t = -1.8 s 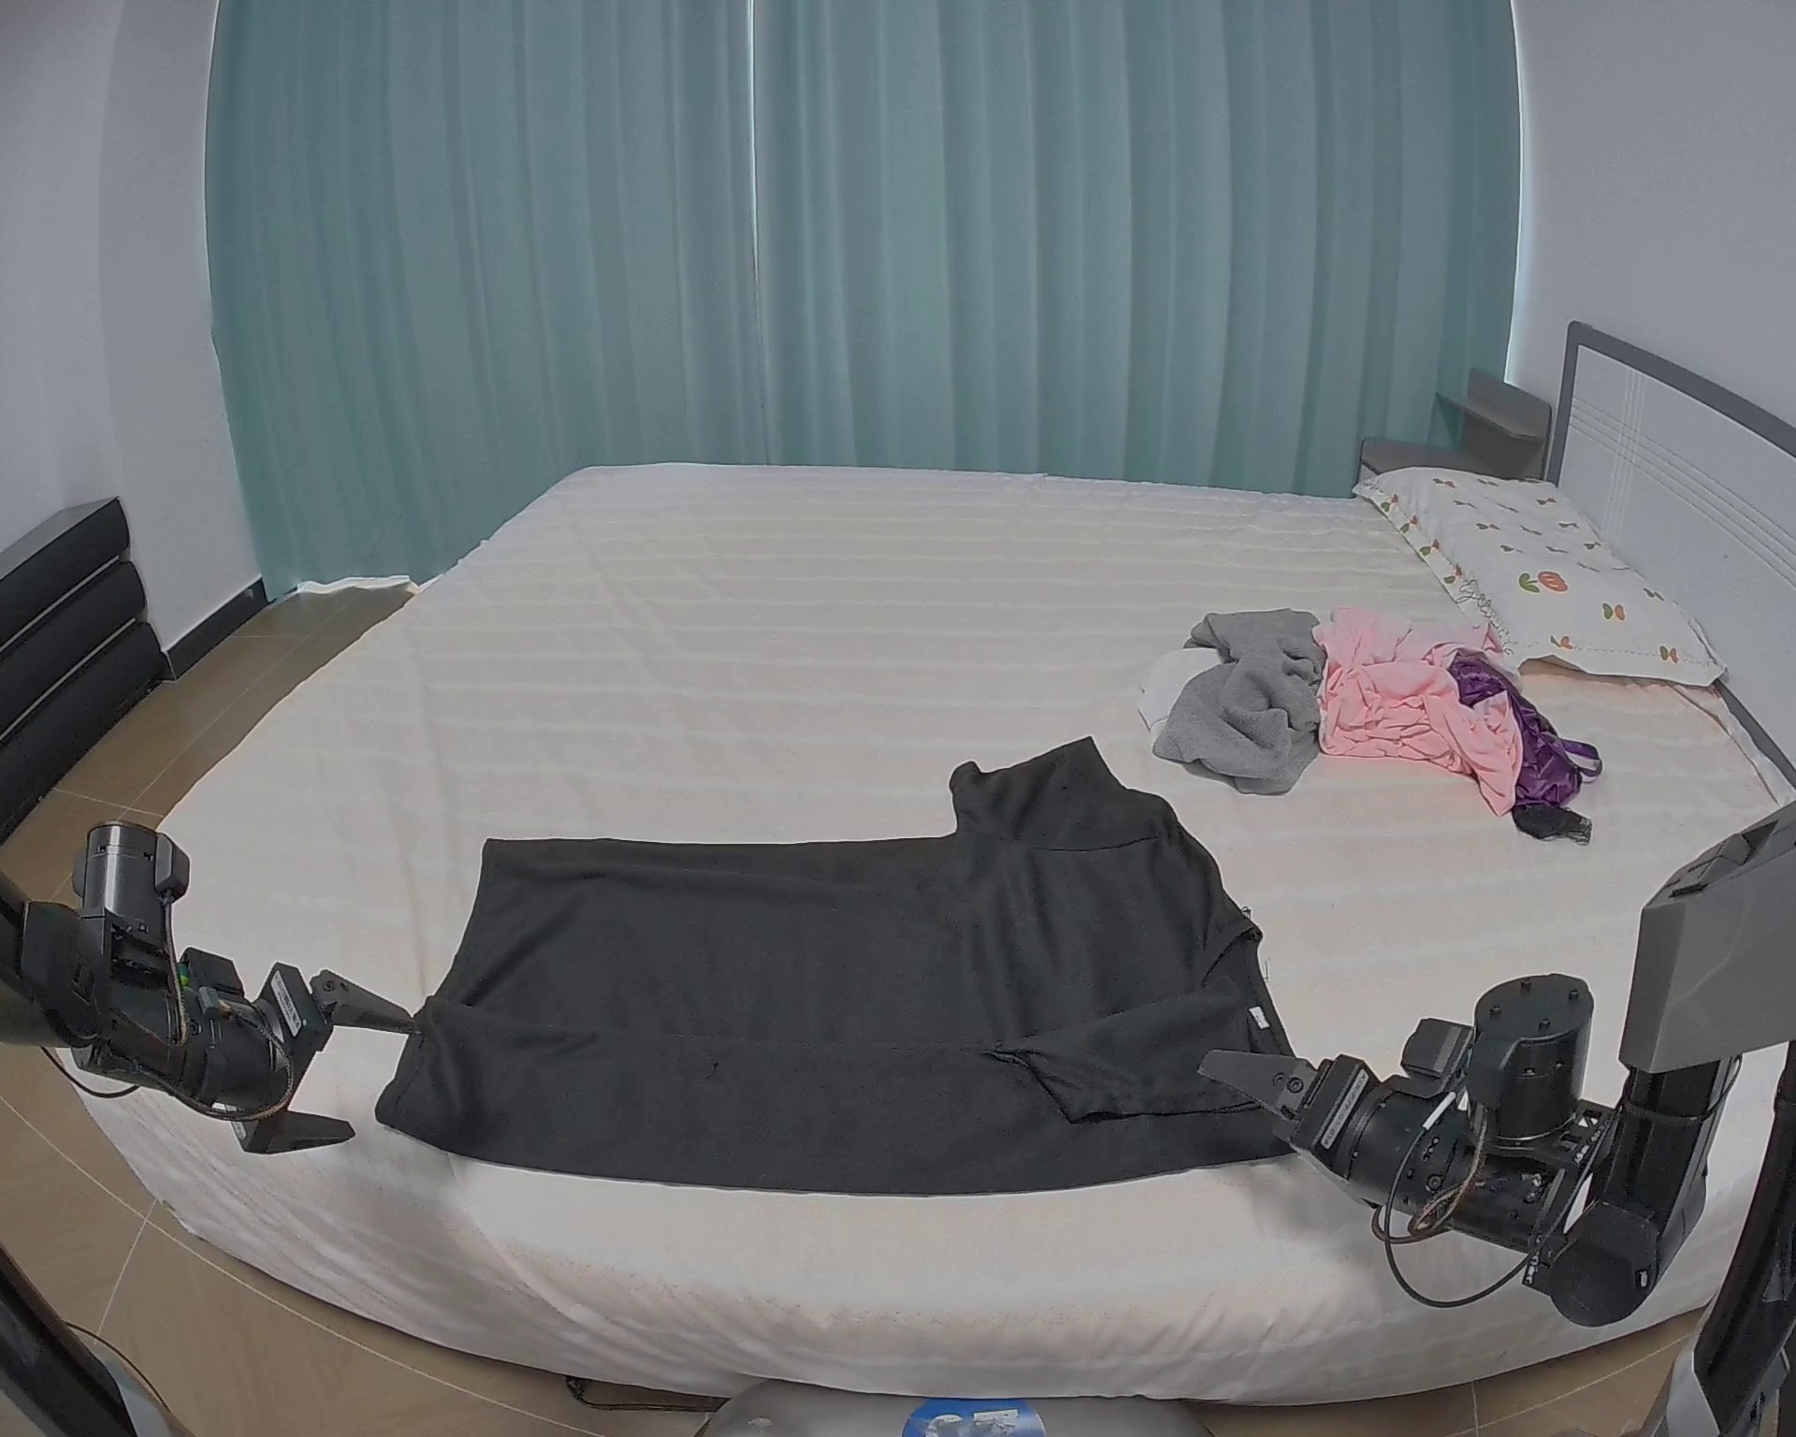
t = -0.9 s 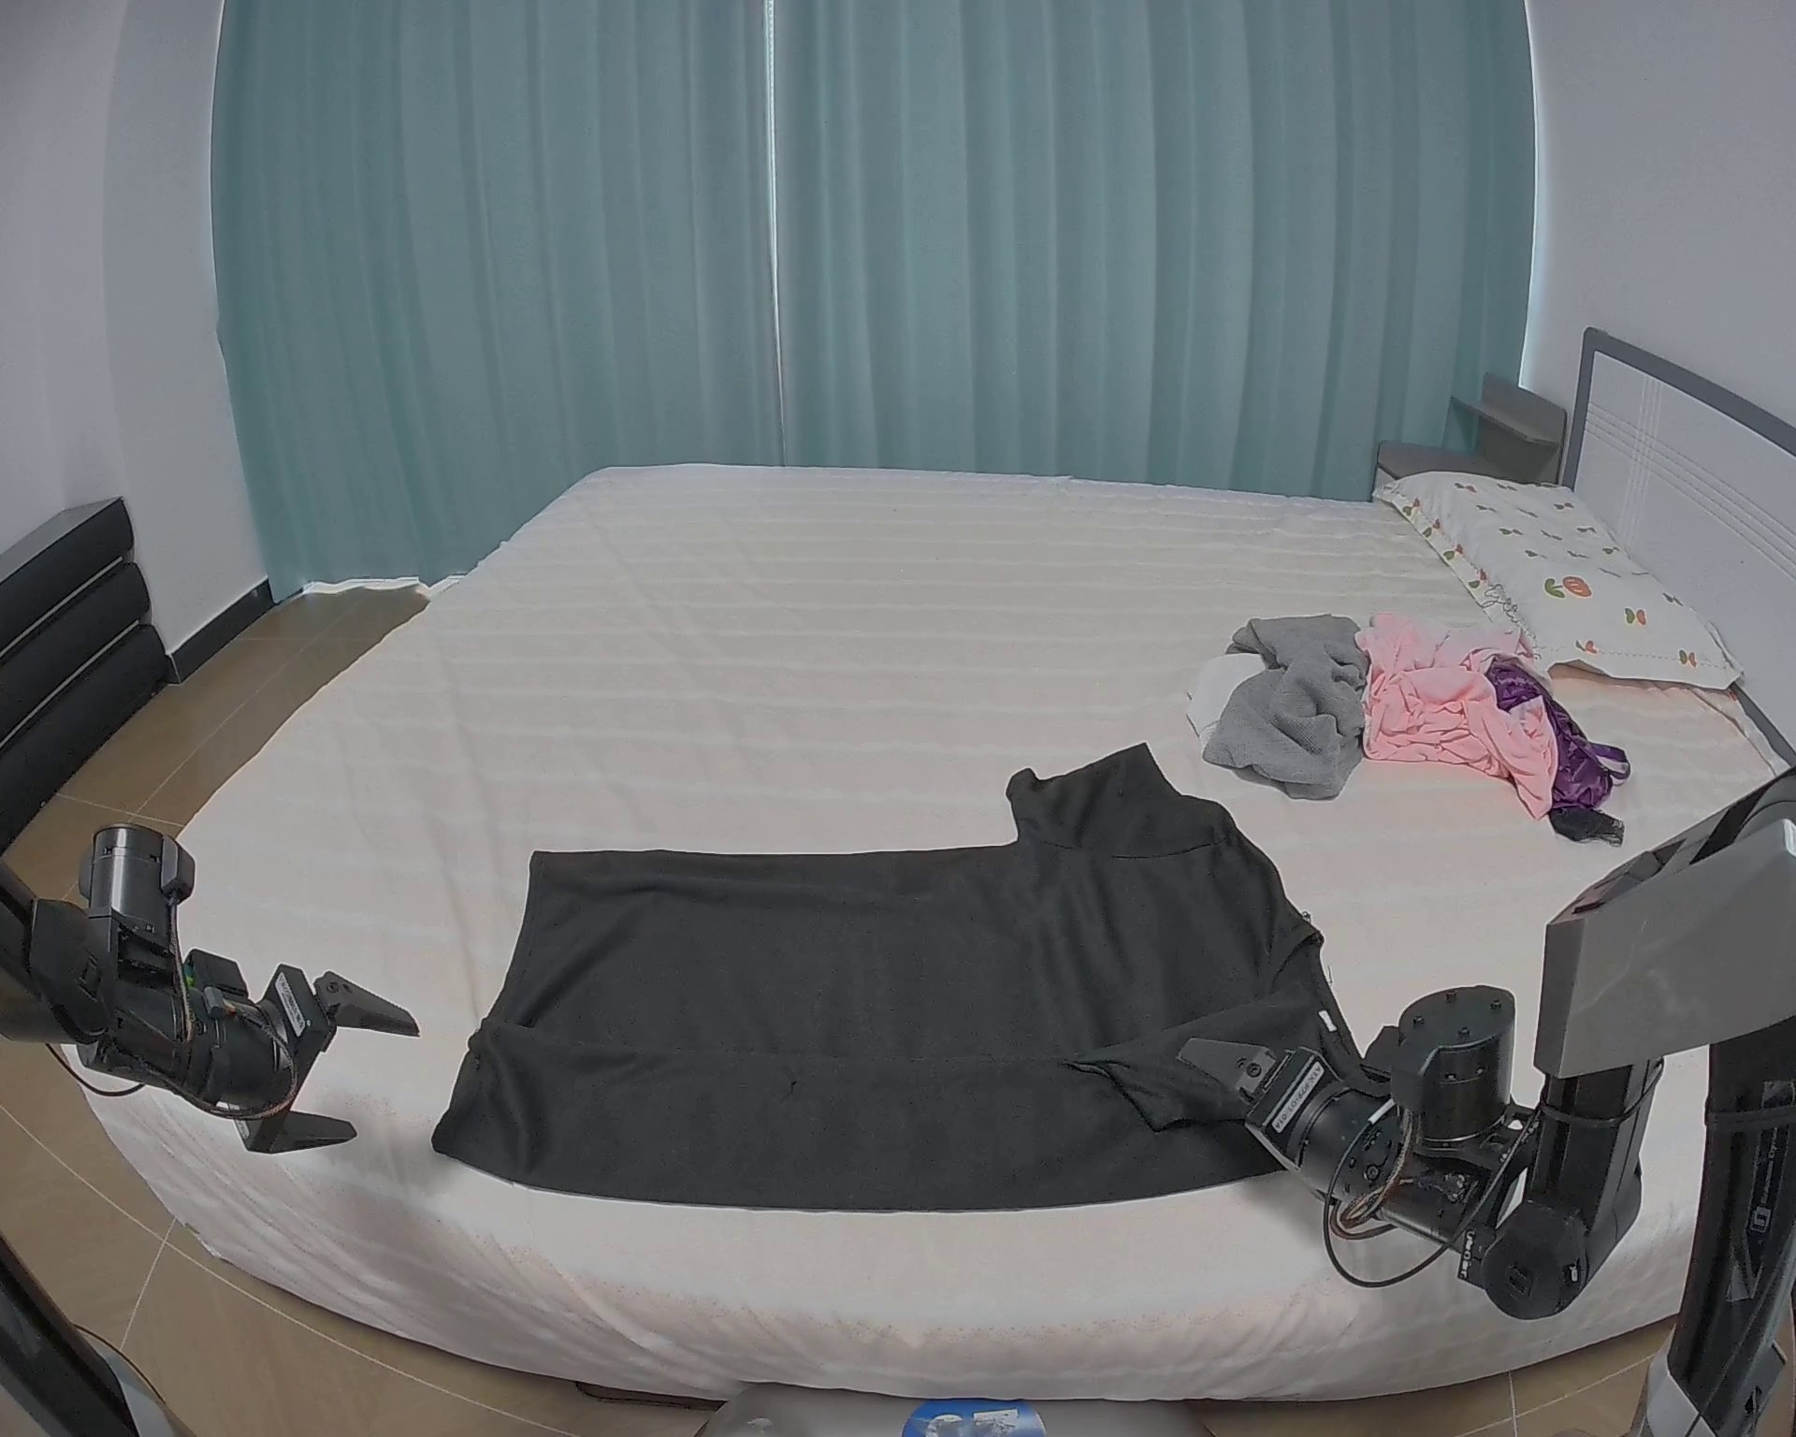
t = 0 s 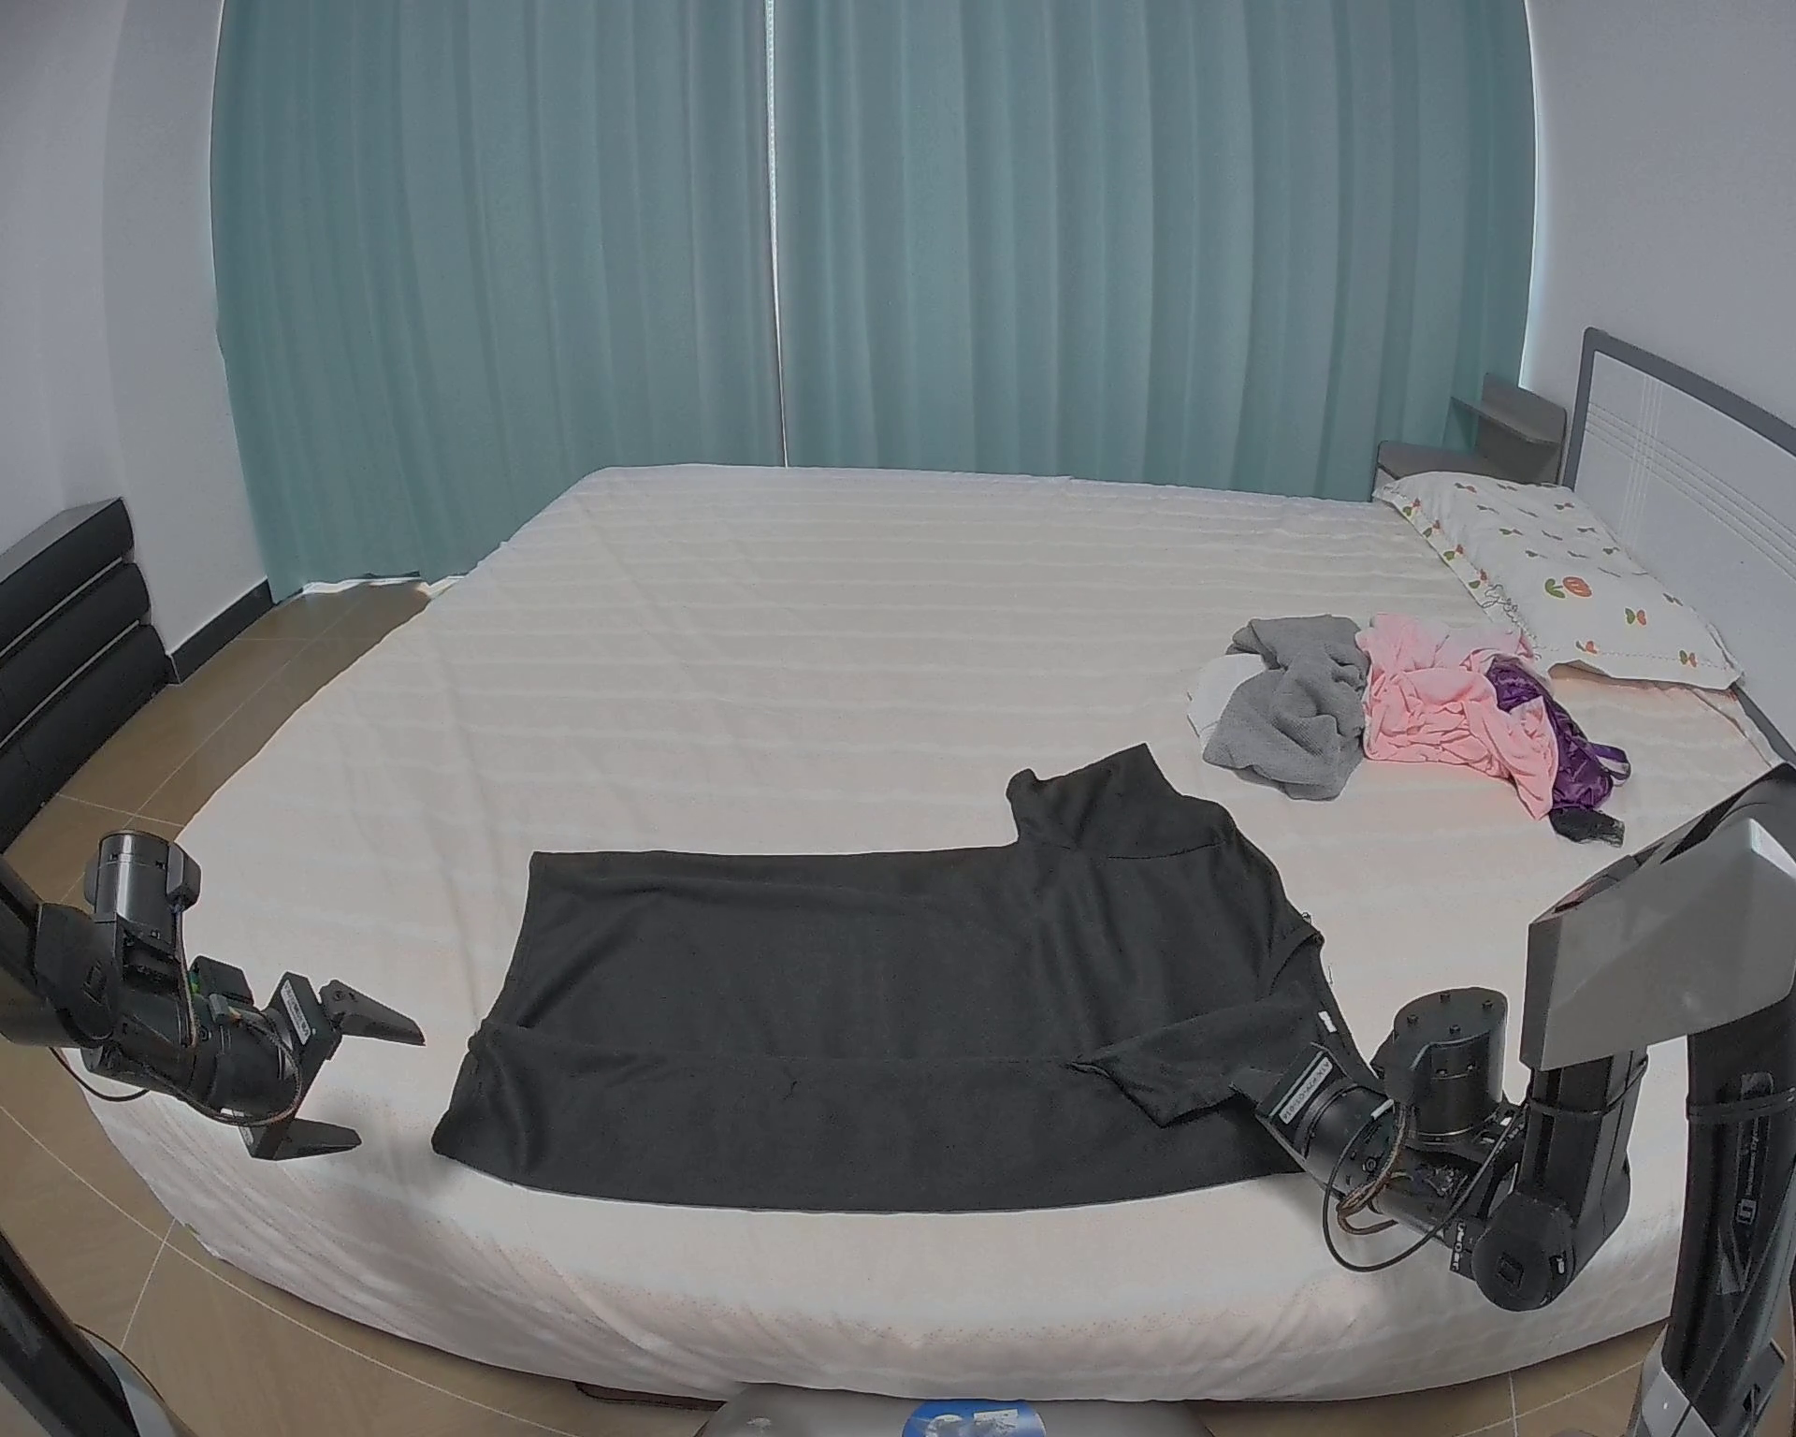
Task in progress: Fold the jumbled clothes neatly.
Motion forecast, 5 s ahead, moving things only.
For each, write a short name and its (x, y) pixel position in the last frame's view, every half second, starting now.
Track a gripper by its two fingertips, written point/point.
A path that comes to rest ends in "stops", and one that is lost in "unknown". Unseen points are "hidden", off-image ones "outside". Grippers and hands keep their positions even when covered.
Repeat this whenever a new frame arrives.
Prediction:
black short-sleeved shirt: (932, 1013) (932, 1013) (933, 1013) (934, 1013) (934, 1017) (933, 1038) (928, 1051) (918, 1054) (915, 1035) stops
robot's right gripper: (1245, 1079)/(1257, 1092) (1258, 1079)/(1261, 1083) (1275, 1107)/(1278, 1111) (1254, 1086)/(1330, 1152) (1316, 987)/(1376, 1068) (1312, 994)/(1373, 1075) stops

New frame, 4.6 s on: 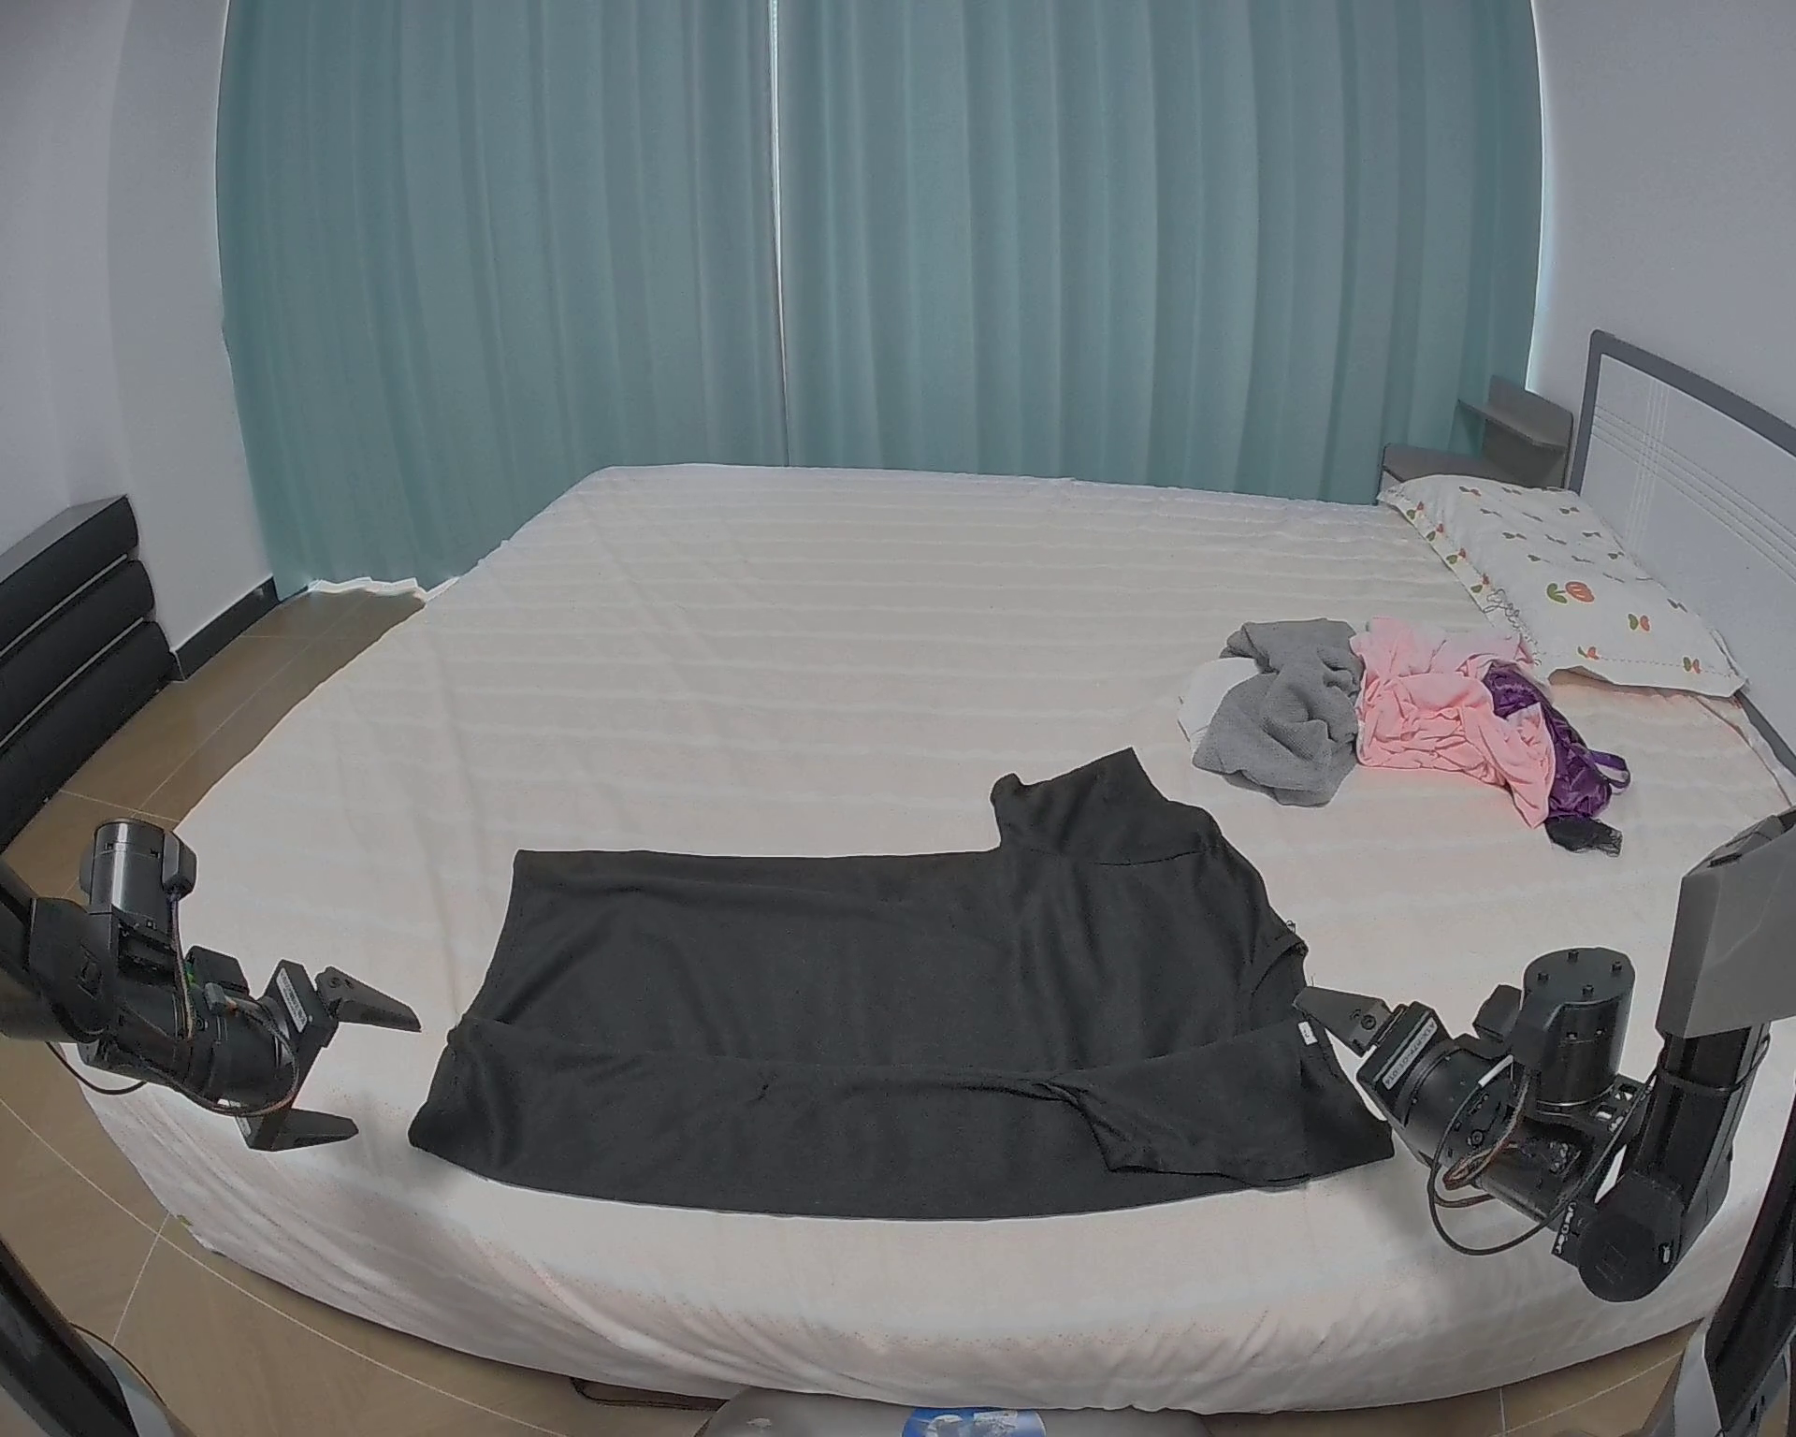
robot's left gripper: (354, 1124)/(415, 1022) (356, 1122)/(419, 1024) (372, 1030)/(442, 937) (444, 938)/(517, 854) (493, 882)/(569, 814) (492, 866)/(568, 806) (508, 887)/(577, 834) (520, 852)/(524, 848) (520, 853)/(524, 849) (523, 859)/(527, 855) (523, 867)/(526, 863)
robot's right gripper: (1307, 1000)/(1369, 1080) (1306, 1000)/(1368, 1080) (1304, 1001)/(1366, 1081) (1298, 1008)/(1360, 1087) (1289, 1020)/(1353, 1097) (1283, 1030)/(1349, 1105) (1275, 1038)/(1342, 1112) (1268, 1037)/(1337, 1110) (1216, 941)/(1292, 1005) (1135, 799)/(1216, 866) (1127, 762)/(1209, 819)

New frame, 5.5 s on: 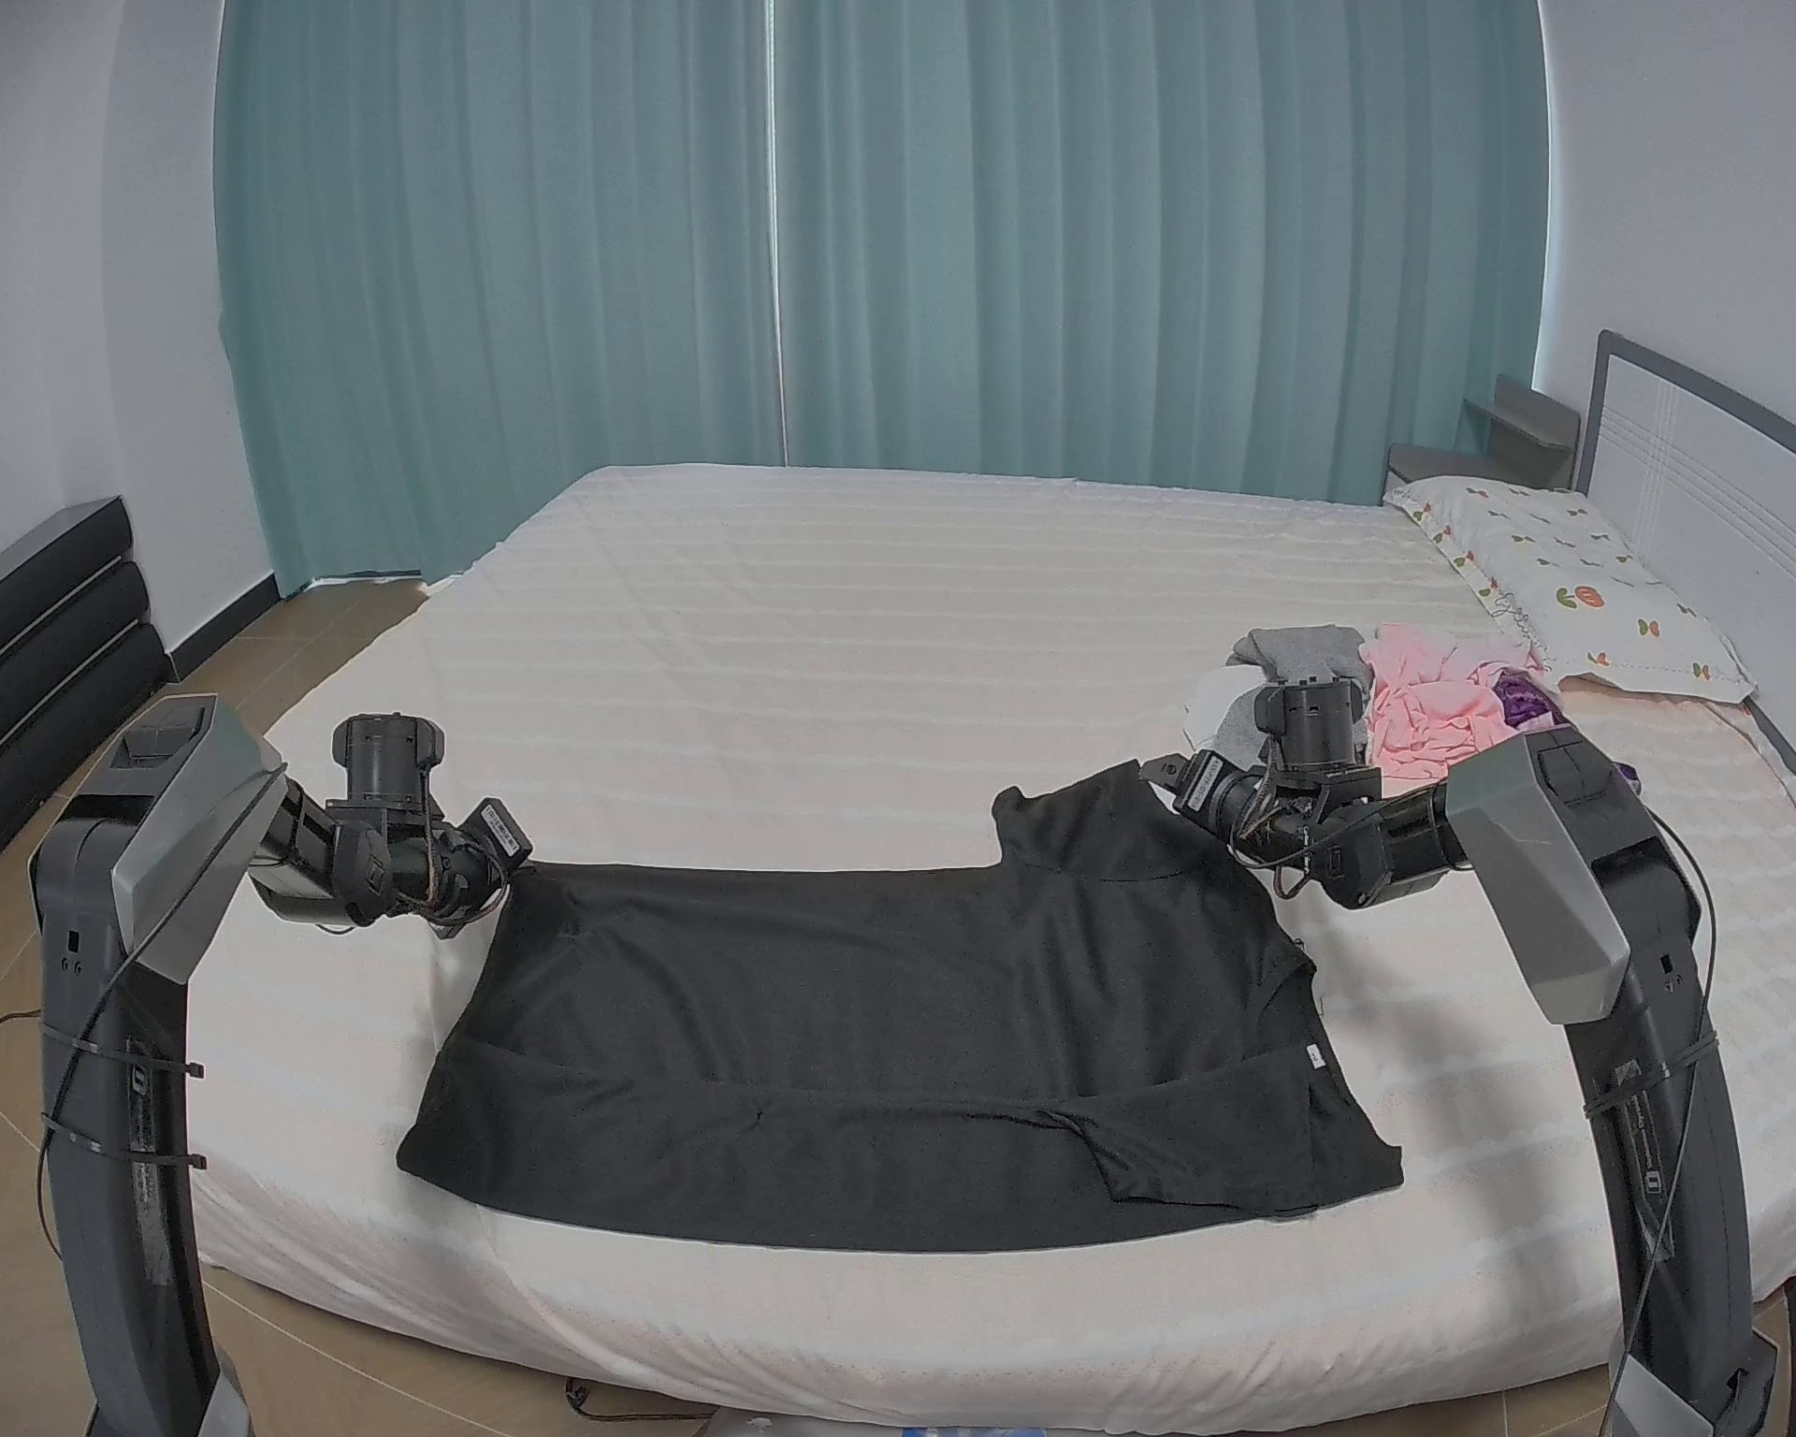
black short-sleeved shirt: (909, 1039) (909, 1039) (907, 1036) (902, 1032) (898, 1027) (898, 1041) (898, 1061) (898, 1078) stops
robot's left gripper: (522, 868)/(526, 864) (522, 868)/(526, 863) (518, 862)/(522, 858) (496, 830)/(501, 825) (495, 830)/(499, 826) (484, 863)/(489, 859) (465, 896)/(469, 892) (460, 981)/(465, 977) (448, 1026)/(483, 999) (418, 977)/(489, 901) (458, 961)/(528, 889)
robot's right gripper: (1151, 776)/(1231, 828) (1181, 815)/(1211, 835) (1214, 829)/(1218, 832) (1240, 787)/(1244, 791) (1251, 784)/(1255, 788) (1270, 833)/(1273, 837) (1296, 870)/(1299, 874) (1309, 956)/(1313, 959) (1305, 995)/(1323, 1011) (1279, 883)/(1342, 959) (1266, 884)/(1320, 967)

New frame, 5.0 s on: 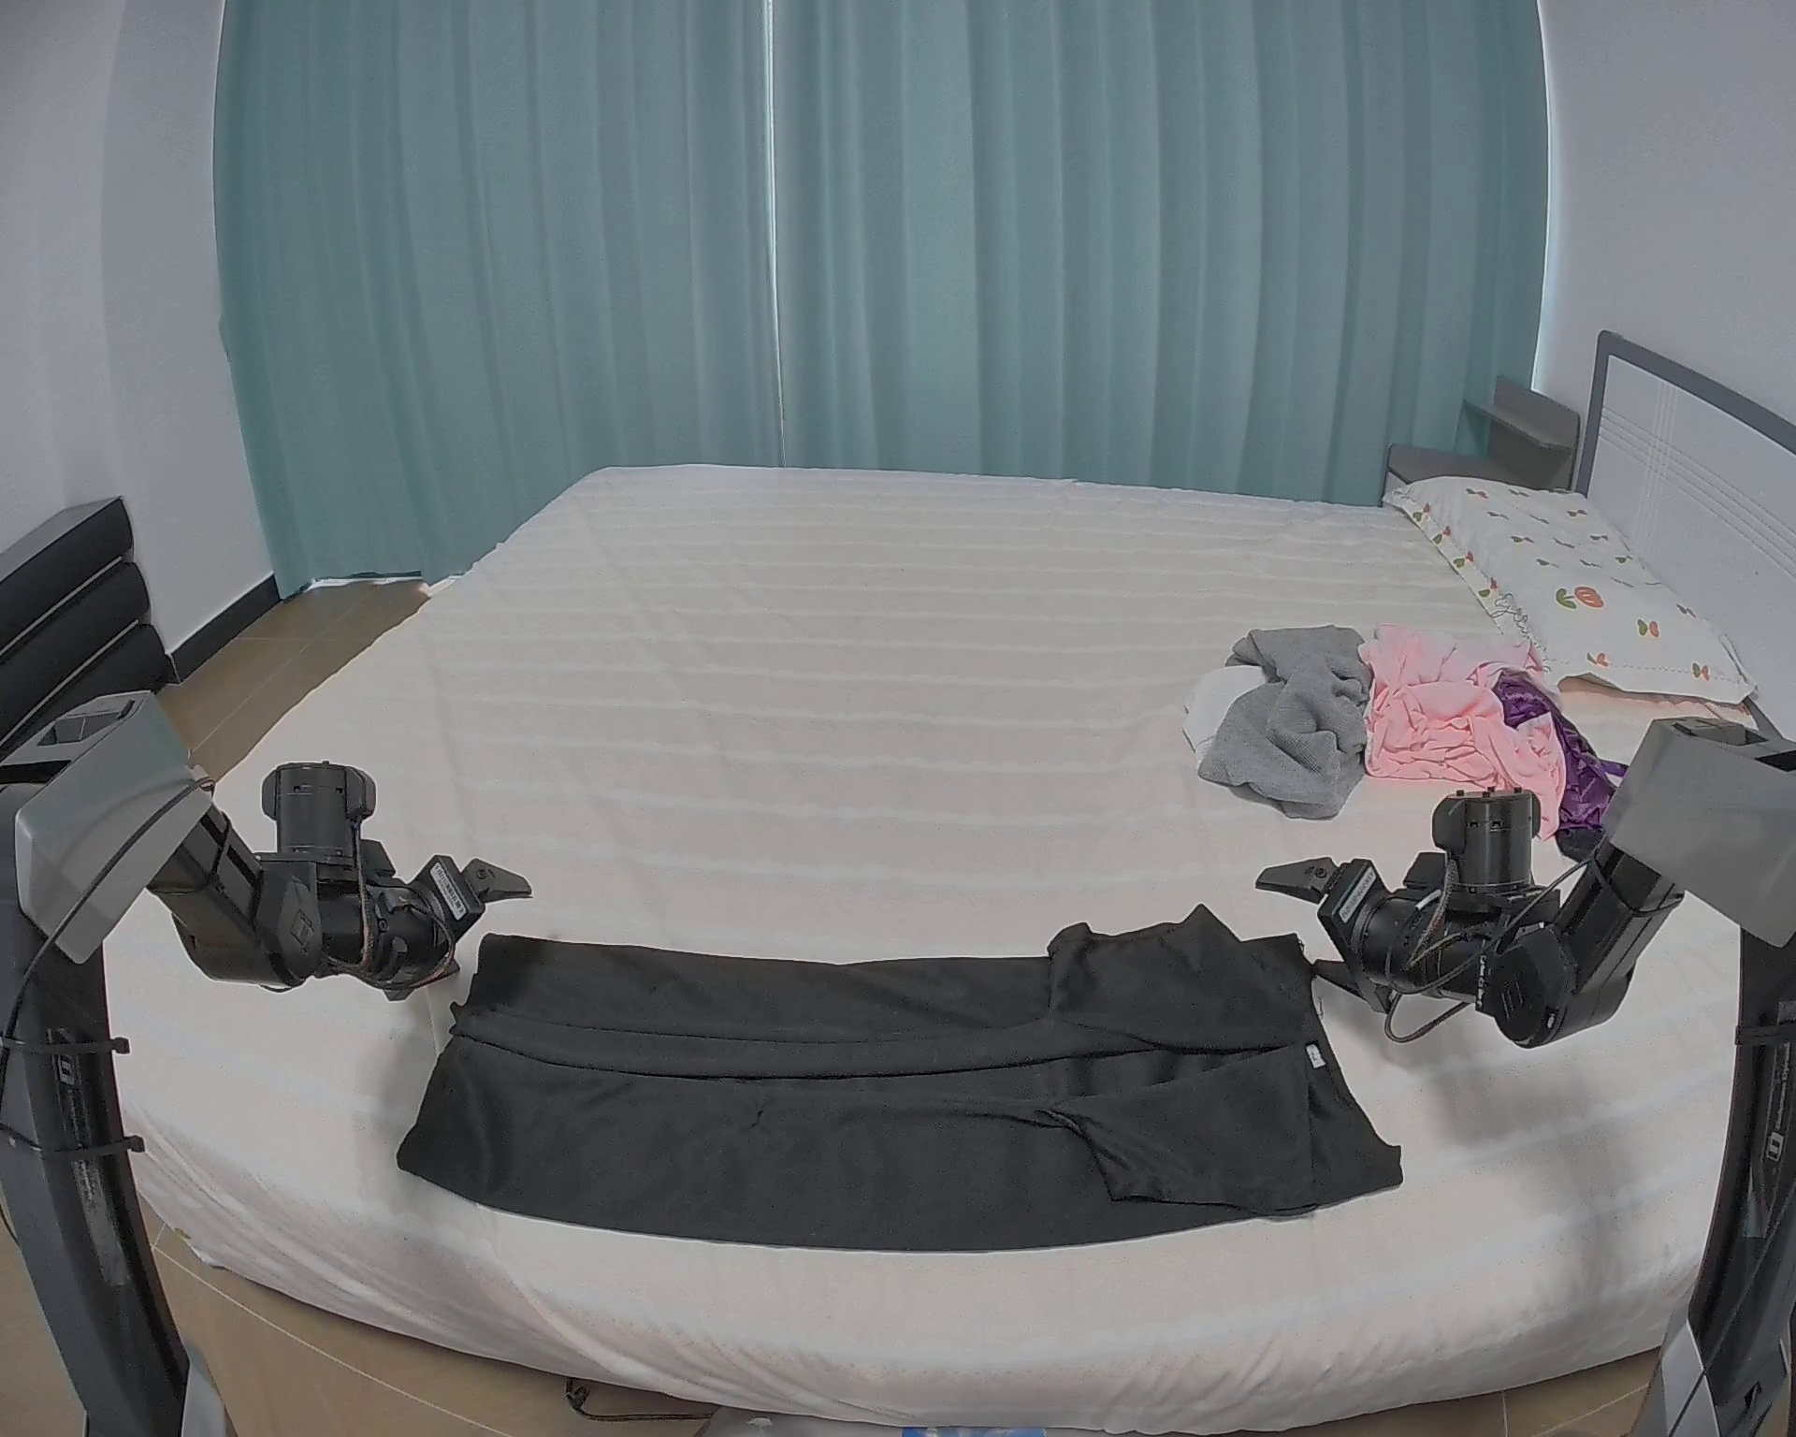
robot's left gripper: (458, 961)/(528, 889) (486, 950)/(501, 935) (478, 947)/(482, 943) (478, 947)/(482, 943) (478, 947)/(482, 943) (475, 937)/(479, 933) (476, 942)/(480, 938) (453, 970)/(508, 914) (442, 949)/(505, 866) (442, 933)/(499, 843) (444, 937)/(502, 848)
robot's right gripper: (1266, 884)/(1320, 967) (1264, 900)/(1318, 981) (1266, 902)/(1320, 983) (1269, 884)/(1324, 964) (1293, 932)/(1296, 936) (1312, 919)/(1315, 924) (1319, 919)/(1322, 924) (1294, 879)/(1344, 954) (1255, 858)/(1321, 933) (1219, 898)/(1294, 959) (1214, 914)/(1291, 968)

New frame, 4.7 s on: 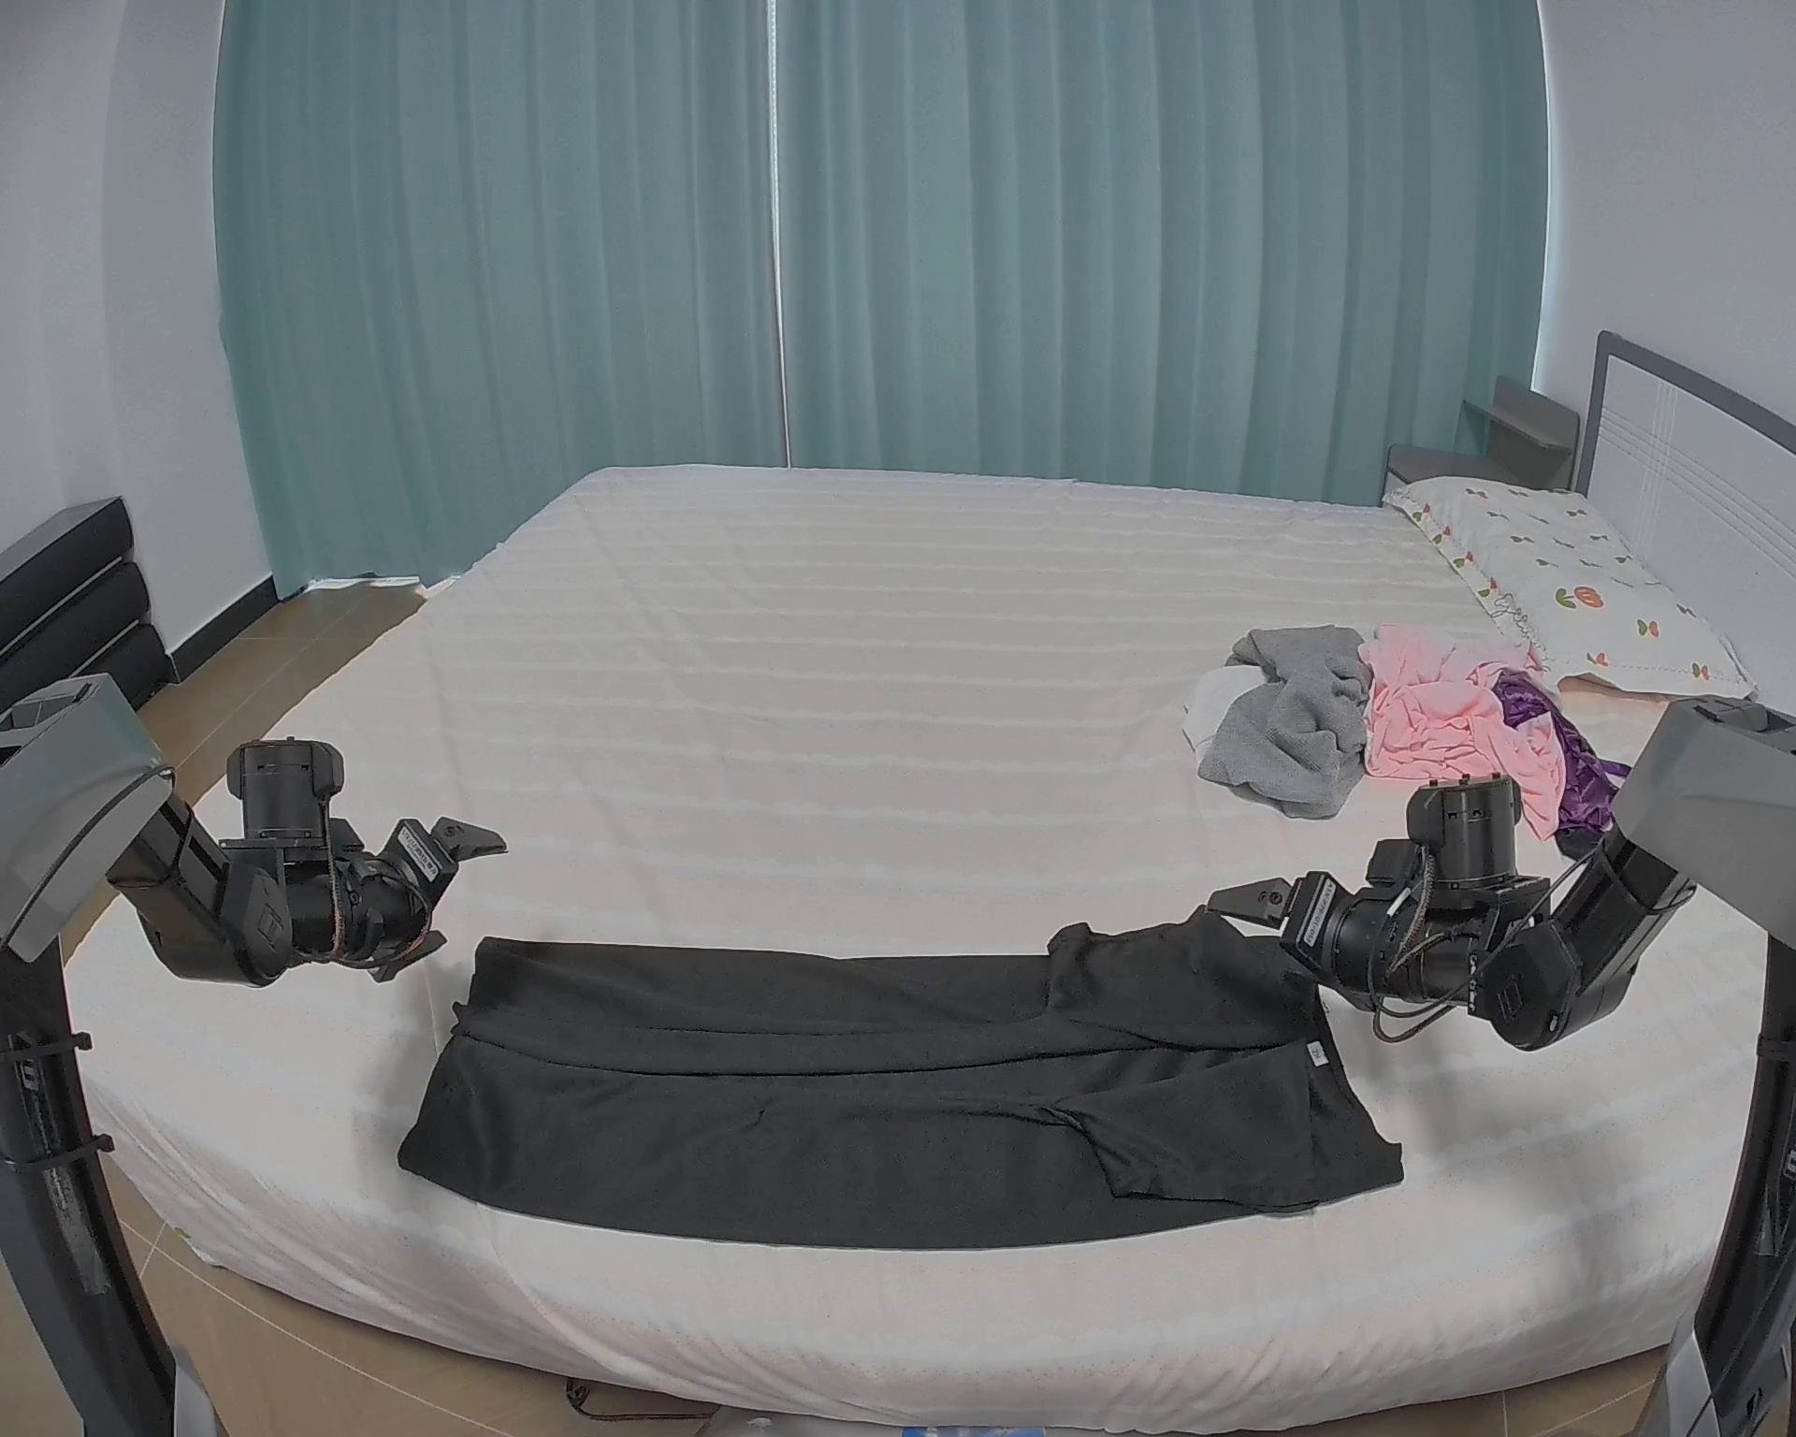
robot's left gripper: (442, 934)/(500, 845) (444, 939)/(502, 850) (445, 941)/(504, 853) (444, 943)/(503, 855) (454, 964)/(520, 878) (447, 993)/(529, 924) (446, 1015)/(535, 952) (478, 987)/(483, 984) (462, 953)/(467, 949) stops
robot's right gripper: (1215, 906)/(1291, 965) (1215, 915)/(1293, 968) (1209, 939)/(1289, 983) (1275, 999)/(1280, 1001) (1293, 1009)/(1298, 1011) (1292, 1021)/(1310, 1028) (1280, 983)/(1365, 1027) (1291, 987)/(1380, 1037) (1252, 985)/(1347, 1043) (1262, 1022)/(1304, 1048) (1288, 1031)/(1293, 1034)

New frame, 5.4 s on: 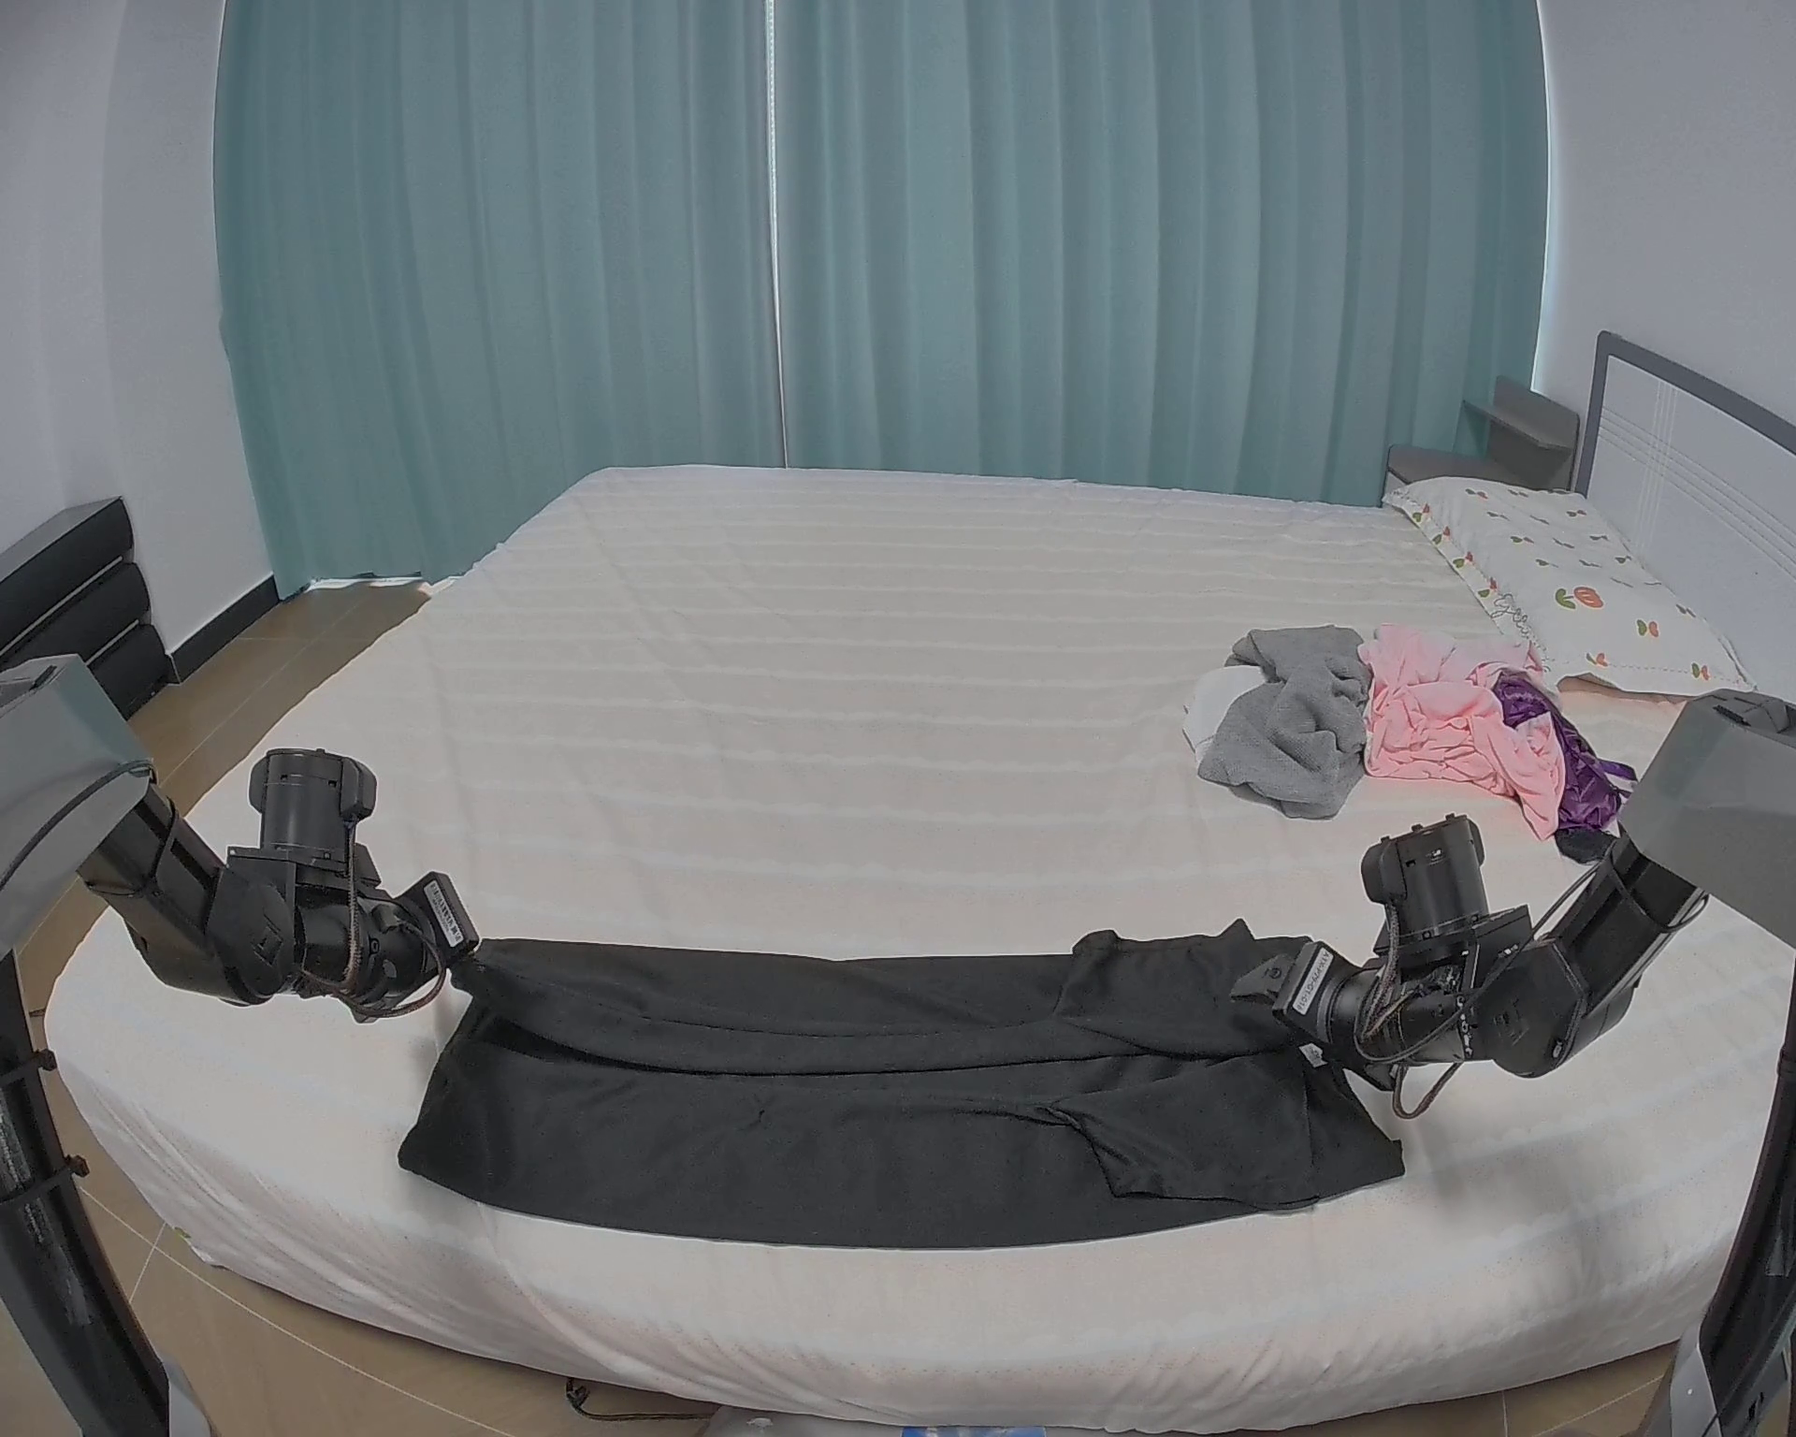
black short-sleeved shirt: (898, 1086) (897, 1086) (893, 1082) (884, 1078) (884, 1078) (884, 1078) (878, 1072) (873, 1024) (881, 1013) (885, 1039) (888, 1068)
robot's left gripper: (464, 953)/(469, 949) (465, 953)/(470, 949) (463, 914)/(468, 911) (462, 888)/(467, 885) (461, 893)/(466, 889) (459, 893)/(464, 889) (458, 856)/(463, 853) (458, 771)/(462, 766) (456, 776)/(460, 771) (448, 819)/(452, 815) (432, 917)/(437, 914)
robot's right gripper: (1241, 994)/(1326, 1054) (1288, 1025)/(1293, 1029) (1292, 965)/(1297, 970) (1298, 977)/(1305, 982) (1254, 937)/(1341, 1008) (1303, 975)/(1308, 979) (1302, 912)/(1307, 917) (1289, 812)/(1293, 817) (1285, 770)/(1289, 774) (1293, 815)/(1297, 819) (1308, 916)/(1313, 920)

